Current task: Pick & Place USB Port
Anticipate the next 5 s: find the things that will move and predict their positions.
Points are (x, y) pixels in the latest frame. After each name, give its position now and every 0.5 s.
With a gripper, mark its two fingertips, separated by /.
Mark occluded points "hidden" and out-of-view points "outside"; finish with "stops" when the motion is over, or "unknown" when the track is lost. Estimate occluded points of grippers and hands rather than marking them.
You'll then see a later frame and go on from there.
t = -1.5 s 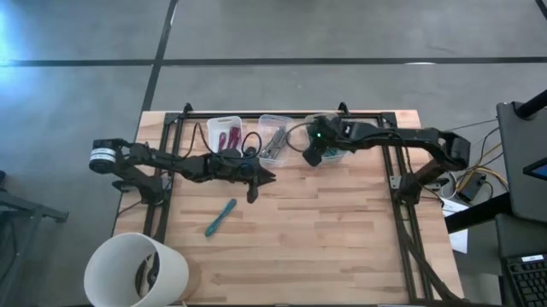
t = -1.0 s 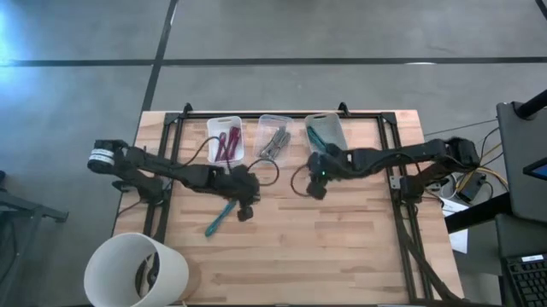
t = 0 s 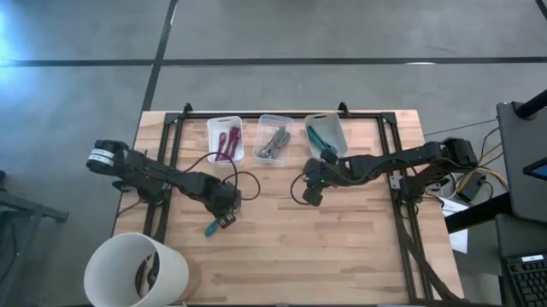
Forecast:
teal plastic knife: (220, 217) (224, 220) (228, 222) (232, 223) (244, 217) (273, 194) (285, 177) (289, 174) stops
robot's left gripper: (223, 209)/(225, 212) (229, 214)/(230, 217) (232, 216)/(233, 219) (237, 218)/(238, 222) (246, 217)/(247, 217) (275, 191)/(275, 191) (287, 174)/(287, 174) stops
robot's right gripper: (304, 180)/(307, 174) (304, 180)/(307, 174) (304, 180)/(307, 174) (304, 180)/(306, 174) (304, 180)/(307, 174) (303, 178)/(305, 171) (305, 184)/(305, 177) (293, 184)/(293, 177) (284, 177)/(285, 171) stops

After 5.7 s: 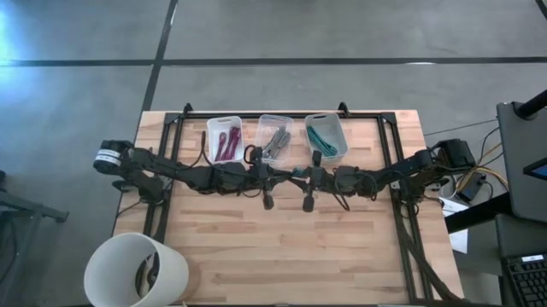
teal plastic knife: (291, 175) (304, 165) (334, 136) (331, 134) (326, 138) stops
robot's left gripper: (289, 173)/(290, 174) (286, 171)/(288, 176) (284, 169)/(286, 174) (284, 168)/(286, 173) (284, 166)/(286, 172) (283, 167)/(285, 173) (283, 167)/(285, 173) (283, 167)/(285, 173) (277, 165)/(279, 170) (254, 161)/(257, 166) (235, 165)/(236, 170)
robot's right gripper: (285, 176)/(285, 175) (297, 167)/(298, 165) (330, 137)/(331, 136) (329, 134)/(330, 133) (329, 138)/(330, 137) (325, 139)/(326, 138) (328, 142)/(330, 140) (325, 141)/(328, 138) (323, 138)/(325, 135) (331, 162)/(332, 159) (339, 179)/(339, 176)

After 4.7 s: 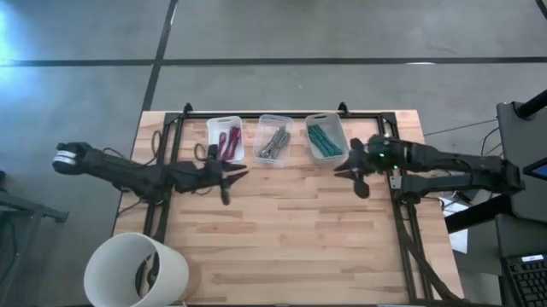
robot's left gripper: (247, 165)/(248, 170) (229, 165)/(230, 170) (222, 164)/(223, 169) (222, 165)/(223, 170) (225, 173)/(226, 178) (226, 174)/(226, 179) stops
robot's right gripper: (334, 174)/(334, 171) (343, 179)/(342, 176) (346, 178)/(345, 175) (342, 182)/(341, 178) stops

